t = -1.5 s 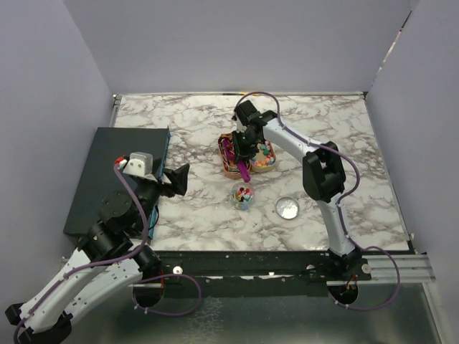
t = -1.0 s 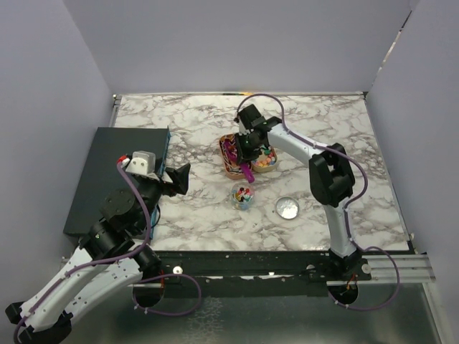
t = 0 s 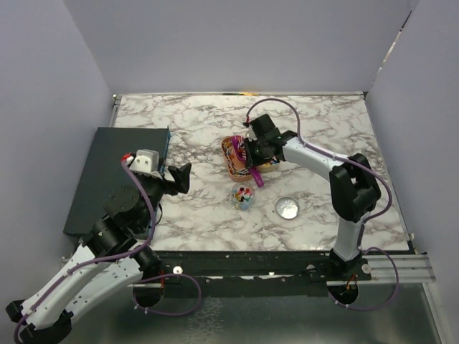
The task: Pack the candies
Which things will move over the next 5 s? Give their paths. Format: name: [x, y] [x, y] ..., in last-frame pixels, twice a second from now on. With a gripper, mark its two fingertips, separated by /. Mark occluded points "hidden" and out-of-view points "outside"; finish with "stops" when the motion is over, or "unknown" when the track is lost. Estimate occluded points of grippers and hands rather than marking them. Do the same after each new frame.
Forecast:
purple plastic scoop: [245, 160] [248, 167] [250, 173] [251, 188] [253, 187] [258, 188] [259, 191] [265, 194] [270, 194] [272, 191] [273, 189]
bunch of lollipops: [240, 156] [242, 162] [245, 169] [245, 186] [246, 185] [248, 187] [250, 190] [253, 193] [249, 194] [241, 193] [242, 193]
robot's left gripper: [164, 158]/[190, 163] [169, 158]/[194, 163] [181, 159]/[205, 166] [197, 162]/[219, 172] [206, 167]/[226, 178] [207, 166]/[227, 178] [207, 167]/[227, 179] [190, 161]/[213, 170] [184, 159]/[208, 167] [180, 159]/[204, 166] [178, 159]/[203, 166]
robot's right gripper: [248, 165]/[251, 164] [253, 168]/[256, 166] [257, 180]/[260, 177] [259, 197]/[260, 193] [261, 193]/[262, 189] [263, 193]/[264, 188] [264, 194]/[265, 188] [273, 200]/[274, 195] [275, 196]/[276, 192] [274, 193]/[276, 188] [277, 189]/[278, 184]

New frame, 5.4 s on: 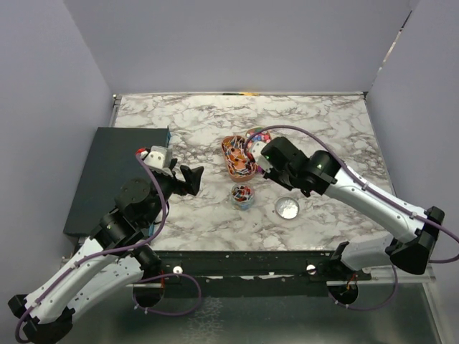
purple plastic scoop: [276, 171] [301, 154] [307, 150] [304, 152] [300, 153] [297, 153] stops
round silver lid: [287, 208] [287, 208] [287, 208] [287, 208] [287, 208] [287, 208] [287, 208] [287, 208] [285, 203] [280, 195] [260, 187]
robot's left gripper: [178, 159]/[202, 166] [177, 159]/[202, 166] [176, 159]/[201, 166] [175, 159]/[200, 166] [176, 159]/[201, 166] [177, 159]/[205, 167] [179, 159]/[206, 167] [180, 160]/[207, 168] [179, 160]/[207, 168] [186, 161]/[212, 171] [203, 170]/[225, 180]
robot's right gripper: [285, 177]/[287, 172] [305, 155]/[310, 154] [308, 152]/[312, 153] [304, 154]/[308, 155] [301, 153]/[315, 156] [297, 153]/[311, 155] [290, 186]/[302, 188] [294, 202]/[303, 204] [298, 202]/[298, 202] [292, 194]/[292, 194] [266, 179]/[266, 179]

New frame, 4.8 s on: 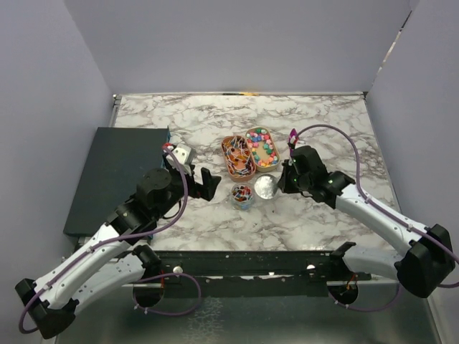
round silver lid: [266, 187] [250, 187] [242, 187] [246, 189] [249, 190] [245, 188] [240, 187] stops
robot's left gripper: [196, 166]/[220, 176] [211, 176]/[231, 185] [224, 185]/[238, 189] [241, 188]/[246, 189] [243, 188]/[244, 188] [240, 186]/[241, 186] [229, 181]/[230, 180] [229, 185]/[229, 183] [229, 185]/[229, 183] [229, 184]/[229, 182] [229, 190]/[229, 180]
robot's right gripper: [279, 184]/[279, 184] [256, 178]/[256, 178] [252, 181]/[252, 181] [257, 184]/[257, 184] [261, 186]/[261, 186] [258, 185]/[268, 177] [246, 201]/[250, 185] [235, 206]/[237, 190] [238, 202]/[239, 194] [241, 193]/[241, 193] [243, 192]/[243, 191]

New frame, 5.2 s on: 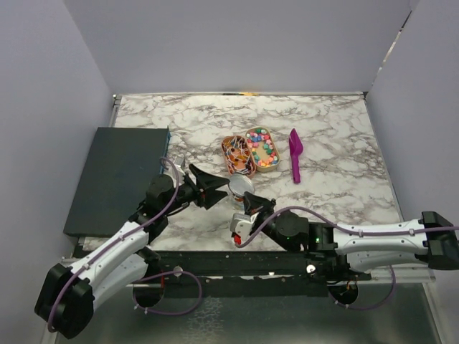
robot's left gripper: [227, 191]/[229, 179] [213, 175]/[223, 169] [205, 173]/[221, 174] [223, 178]/[232, 182] [232, 186]/[232, 187] [231, 186]/[231, 186] [231, 186]/[231, 186] [231, 184]/[231, 184] [221, 178]/[229, 177] [209, 181]/[222, 179] [207, 183]/[221, 181]
robot's right gripper: [244, 193]/[244, 192] [243, 194]/[243, 193] [246, 180]/[247, 180] [250, 188]/[250, 188] [253, 184]/[253, 184] [254, 183]/[253, 181] [255, 184]/[255, 183] [254, 184]/[254, 184] [253, 182]/[253, 182] [251, 185]/[251, 185] [247, 185]/[247, 185]

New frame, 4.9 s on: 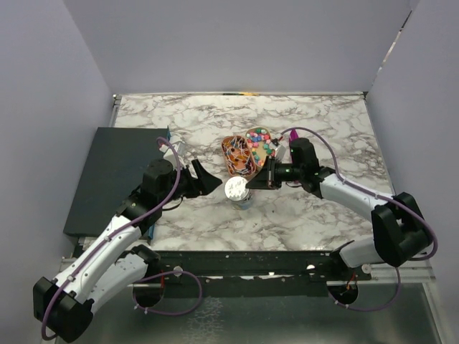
round silver lid: [237, 188] [238, 186] [240, 189] [242, 190] [242, 190] [243, 190] [245, 190] [246, 191] [247, 190] stops
robot's left gripper: [207, 182]/[221, 180] [212, 190]/[227, 187] [224, 194]/[238, 193] [229, 195]/[237, 193] [231, 194]/[237, 193] [233, 193]/[237, 193] [234, 192]/[238, 192] [235, 192]/[239, 191] [236, 191]/[240, 190] [236, 188]/[241, 188] [236, 180]/[244, 179]
robot's right gripper: [248, 186]/[248, 186] [248, 184]/[248, 185] [250, 187]/[251, 187] [252, 189]/[252, 189] [253, 189]/[253, 189] [252, 188]/[254, 189] [254, 186]/[257, 189] [257, 186]/[261, 188] [257, 189]/[261, 191] [257, 186]/[262, 188] [255, 174]/[261, 176]

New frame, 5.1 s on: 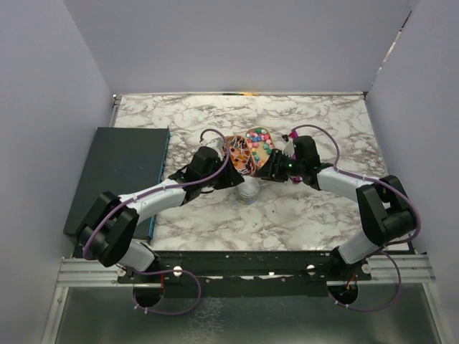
robot's left gripper: [235, 181]/[244, 179] [232, 181]/[240, 180] [232, 188]/[238, 187] [232, 189]/[241, 187] [233, 189]/[243, 186] [229, 192]/[250, 193] [220, 207]/[242, 215] [227, 205]/[248, 216] [236, 201]/[257, 212] [241, 193]/[262, 204] [246, 192]/[263, 201]
robot's right gripper: [255, 175]/[261, 177] [252, 179]/[257, 181] [251, 182]/[256, 184] [253, 184]/[257, 185] [255, 184]/[259, 185] [263, 174]/[272, 175] [271, 174]/[282, 174] [271, 179]/[282, 179] [271, 182]/[282, 181] [270, 184]/[282, 184] [271, 185]/[282, 185]

